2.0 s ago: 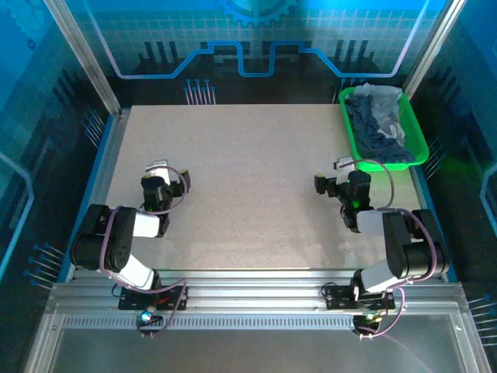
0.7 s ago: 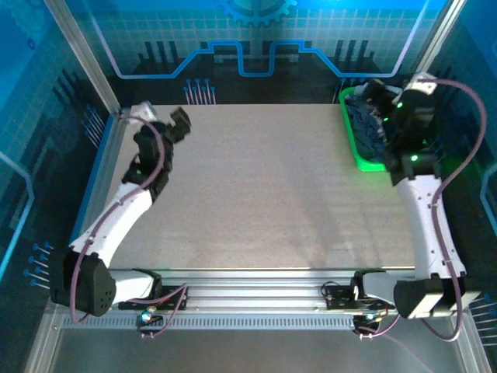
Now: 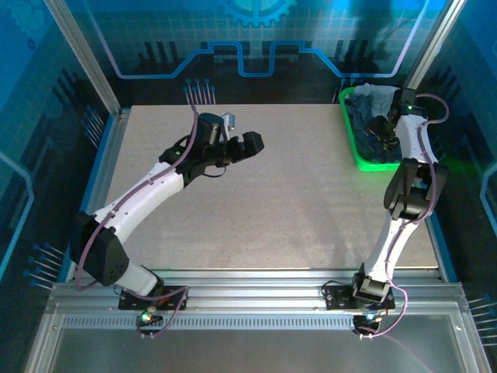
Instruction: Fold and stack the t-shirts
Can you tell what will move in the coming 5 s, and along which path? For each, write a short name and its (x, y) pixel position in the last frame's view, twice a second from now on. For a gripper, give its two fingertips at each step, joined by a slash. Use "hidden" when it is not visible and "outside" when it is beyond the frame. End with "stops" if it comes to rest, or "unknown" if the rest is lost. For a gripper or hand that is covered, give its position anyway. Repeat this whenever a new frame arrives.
dark blue t-shirt: (374, 134) (374, 134) (357, 119) (252, 186) (249, 188) (248, 189) (249, 181) (263, 150) (280, 117) (304, 112) (287, 141)
robot's left gripper: (225, 139)/(249, 133) (228, 142)/(250, 137) (217, 148)/(241, 143) (169, 152)/(193, 143) (213, 174)/(234, 171) (216, 181)/(227, 182) (226, 163)/(226, 163) (209, 100)/(209, 100) (187, 58)/(188, 58) (228, 34)/(229, 34) (182, 30)/(185, 24)
robot's right gripper: (373, 134)/(388, 146) (374, 144)/(374, 144) (352, 56)/(353, 56) (236, 134)/(238, 135) (298, 161)/(312, 168) (306, 193)/(318, 200) (312, 183)/(312, 184) (332, 106)/(332, 106) (348, 69)/(348, 69) (376, 64)/(376, 65) (243, 104)/(243, 104)

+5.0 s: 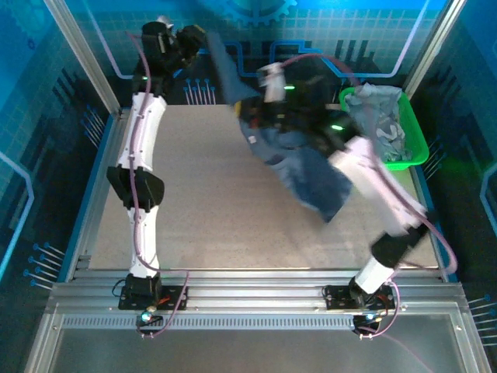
dark blue t-shirt: (287, 141) (245, 172) (245, 172) (228, 175) (216, 175) (216, 175) (216, 174) (215, 169) (215, 169) (216, 168) (224, 168)
robot's left gripper: (180, 32)/(183, 26) (150, 140)/(167, 130) (241, 196)/(251, 191) (181, 202)/(189, 197) (167, 214)/(182, 206) (186, 244)/(199, 236) (197, 238)/(197, 238) (161, 220)/(161, 220) (158, 219)/(159, 219) (147, 210)/(147, 210) (137, 213)/(137, 213)
robot's right gripper: (240, 105)/(240, 105) (223, 149)/(237, 153) (302, 159)/(314, 165) (309, 159)/(321, 165) (287, 176)/(298, 181) (289, 175)/(300, 180) (291, 176)/(303, 181) (285, 181)/(295, 185) (283, 181)/(291, 184) (295, 181)/(295, 181) (331, 182)/(331, 182)

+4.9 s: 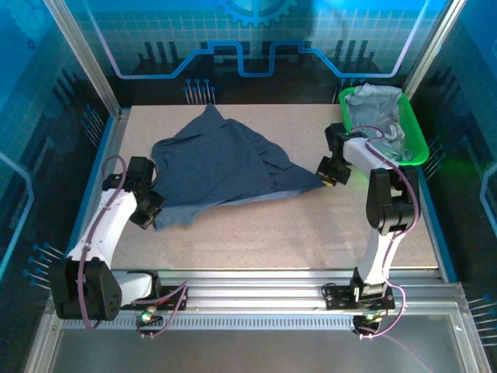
dark blue t-shirt: (224, 166) (228, 174) (233, 157) (239, 140) (245, 123) (237, 129) (230, 136) (229, 101) (231, 95) (237, 131) (243, 167)
robot's left gripper: (136, 212)/(136, 212) (146, 224)/(146, 224) (161, 228)/(162, 227) (166, 208)/(167, 208) (123, 91)/(123, 90) (66, 13)/(66, 13) (130, 22)/(130, 22) outside (166, 171)/(166, 171) (202, 231)/(202, 231) (212, 216)/(212, 216)
robot's right gripper: (331, 182)/(331, 182) (331, 207)/(331, 207) (338, 189)/(338, 189) (337, 171)/(337, 172) (356, 75)/(357, 76) (381, 50)/(382, 50) (321, 33)/(321, 34) (365, 7)/(365, 7) (318, 143)/(319, 143) (338, 193)/(338, 194) (353, 201)/(353, 202)

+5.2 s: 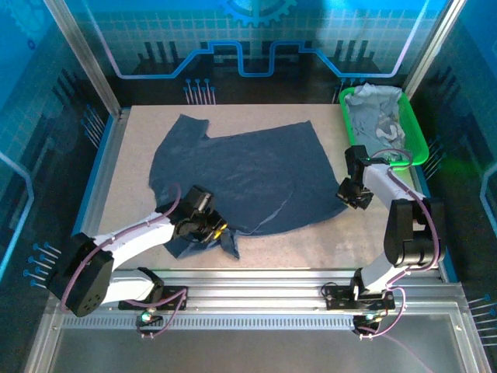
dark blue t-shirt: (245, 182) (244, 174) (243, 166) (242, 159) (242, 159) (242, 159) (242, 159) (239, 163) (236, 167) stops
robot's left gripper: (210, 219)/(214, 215) (177, 198)/(184, 188) (169, 189)/(176, 182) (160, 159)/(172, 151) (187, 182)/(201, 174) (192, 185)/(199, 181) (195, 186)/(200, 184) (178, 200)/(178, 200) (171, 245)/(171, 245) (172, 246)/(173, 246) (167, 244)/(167, 243)
robot's right gripper: (353, 203)/(355, 204) (326, 181)/(334, 185) (301, 175)/(308, 179) (295, 155)/(303, 159) (310, 161)/(322, 168) (316, 170)/(327, 177) (316, 173)/(327, 179) (330, 182)/(340, 189) (335, 196)/(344, 204) (335, 198)/(343, 204) (340, 204)/(341, 204)

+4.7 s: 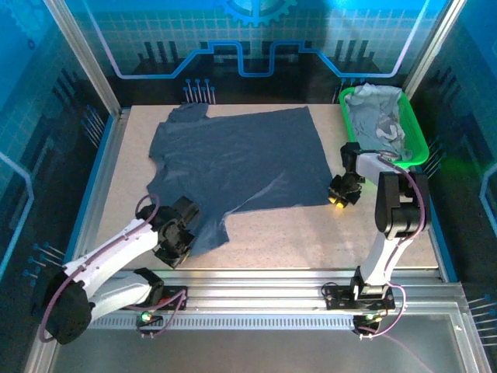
dark blue t-shirt: (236, 168) (238, 171) (240, 172) (241, 163) (242, 158) (242, 156) (242, 155) (242, 155) (242, 155) (242, 157) (242, 165)
robot's left gripper: (172, 245)/(172, 245) (164, 245)/(165, 245) (169, 205)/(170, 205) (164, 161)/(165, 161) (167, 140)/(167, 140) (163, 131)/(163, 131) (163, 130)/(163, 130) (164, 133)/(164, 133) (158, 134)/(172, 127) (153, 182)/(157, 178) (148, 188)/(150, 186)
robot's right gripper: (337, 201)/(341, 204) (345, 211)/(345, 211) (343, 200)/(343, 200) (339, 178)/(340, 178) (338, 174)/(338, 175) (336, 167)/(337, 167) (334, 161)/(334, 161) (330, 158)/(330, 158) (326, 158)/(335, 163) (326, 173)/(331, 176) (326, 179)/(331, 182)

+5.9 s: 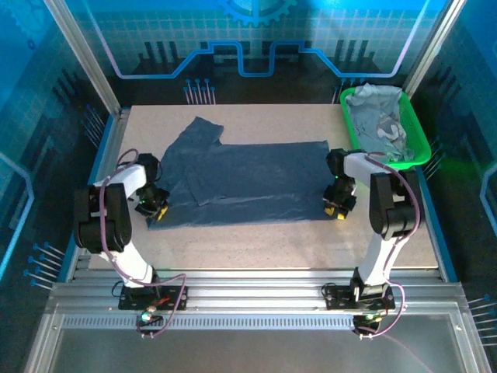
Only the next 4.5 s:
robot's left gripper: (143, 214)/(146, 212) (168, 198)/(178, 190) (185, 201)/(191, 195) (198, 183)/(198, 183) (214, 171)/(214, 171) (216, 166)/(216, 166) (219, 165)/(222, 165) (188, 169)/(200, 166) (161, 202)/(166, 199) (157, 195)/(164, 190)
robot's right gripper: (335, 213)/(342, 217) (306, 181)/(319, 187) (290, 172)/(302, 179) (290, 171)/(302, 177) (291, 171)/(303, 177) (291, 173)/(303, 179) (290, 172)/(302, 179) (292, 173)/(303, 179) (315, 195)/(324, 200) (319, 200)/(328, 205)

